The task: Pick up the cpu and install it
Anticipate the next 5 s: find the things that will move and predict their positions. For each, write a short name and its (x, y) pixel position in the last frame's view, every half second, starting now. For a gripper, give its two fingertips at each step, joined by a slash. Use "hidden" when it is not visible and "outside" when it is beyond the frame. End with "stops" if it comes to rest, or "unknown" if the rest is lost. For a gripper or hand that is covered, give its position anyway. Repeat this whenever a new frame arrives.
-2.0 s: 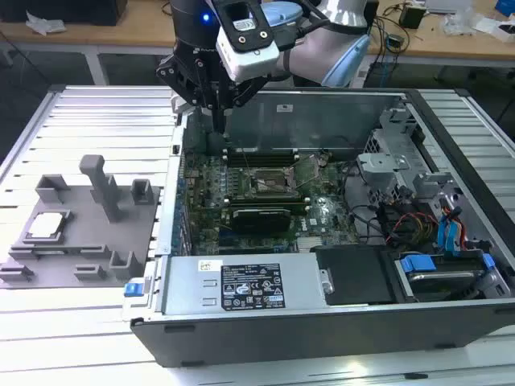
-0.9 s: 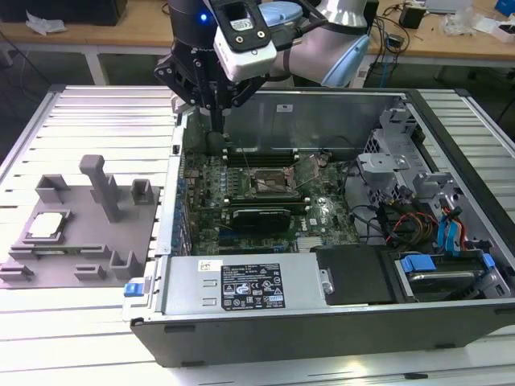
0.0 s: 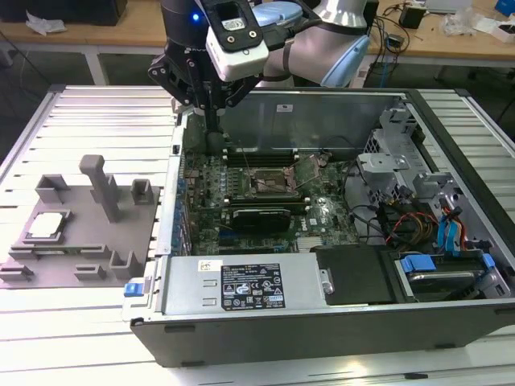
gripper: (213, 130)/(213, 130) (211, 130)/(211, 130) (210, 130)/(209, 130) (208, 130)/(208, 130) (207, 130)/(206, 130) (205, 130)/(204, 130) (203, 130)/(202, 130) (195, 130)/(195, 130) (188, 130)/(187, 130) (177, 130)/(176, 130) (167, 129)/(167, 129)

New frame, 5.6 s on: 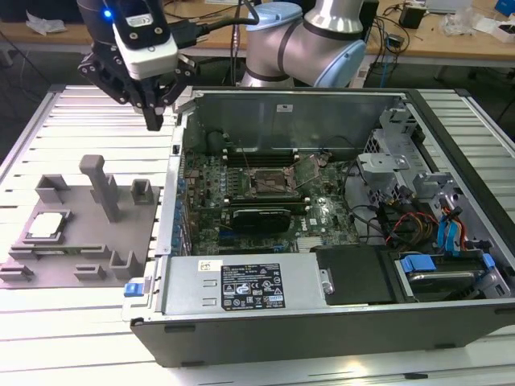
gripper: (157, 129)/(156, 129) (151, 128)/(150, 128) (145, 128)/(144, 128) (140, 128)/(139, 128) (132, 128)/(132, 128) (125, 128)/(124, 128) (117, 127)/(117, 127) (109, 127)/(109, 127) (99, 127)/(98, 127) (91, 127)/(90, 127) (85, 127)/(85, 127)

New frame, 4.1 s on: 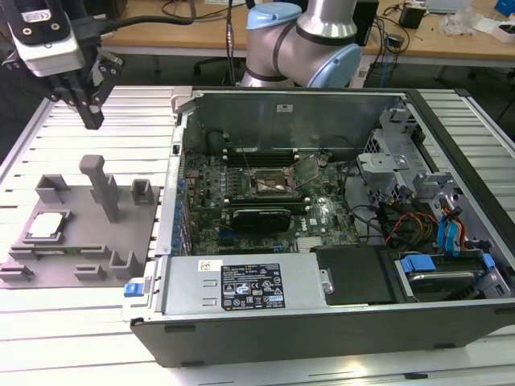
gripper: (96, 127)/(96, 127) (89, 127)/(89, 127) (83, 127)/(83, 127) (74, 127)/(74, 127) (62, 128)/(62, 128) (55, 132)/(55, 132) (51, 136)/(50, 136) (44, 142)/(43, 142) (35, 145)/(35, 145) (27, 149)/(26, 149) (23, 158)/(23, 158)

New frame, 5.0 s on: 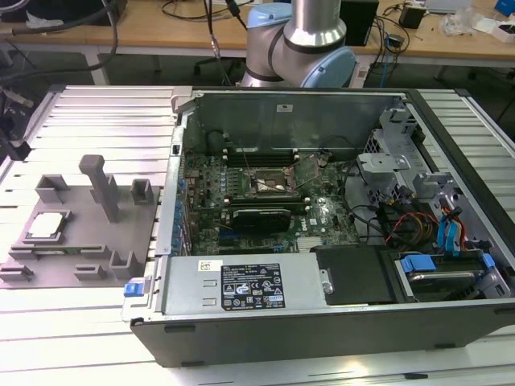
gripper: (23, 158)/(23, 158) (23, 166)/(22, 166) (23, 167)/(22, 167) (23, 167)/(23, 167) (23, 168)/(23, 168) (24, 170)/(23, 170) (24, 171)/(23, 171) (24, 172)/(24, 172) stops

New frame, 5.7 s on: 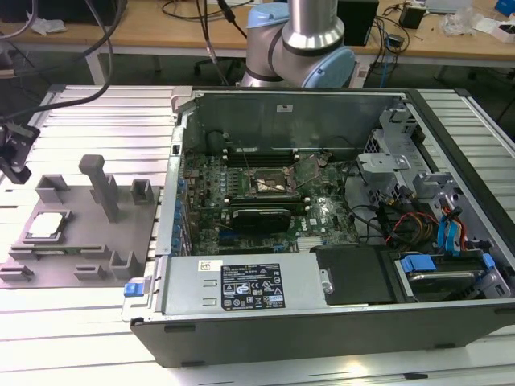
gripper: (24, 182)/(24, 182) (26, 186)/(25, 186) (26, 190)/(26, 190) (28, 194)/(27, 194) (30, 200)/(30, 200) (33, 206)/(32, 206) (37, 212)/(37, 212) (40, 217)/(40, 217) (42, 221)/(42, 221) stops

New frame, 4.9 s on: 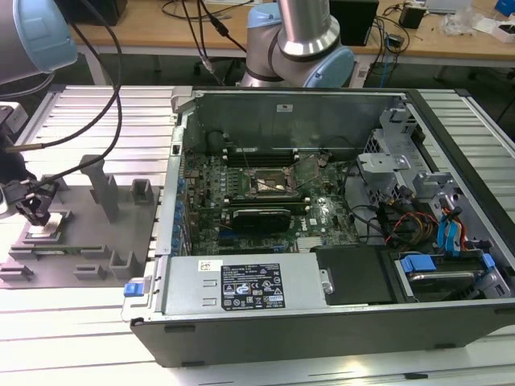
gripper: (44, 223)/(42, 223) (53, 223)/(32, 222) (58, 222)/(27, 221) (61, 224)/(31, 223) stops

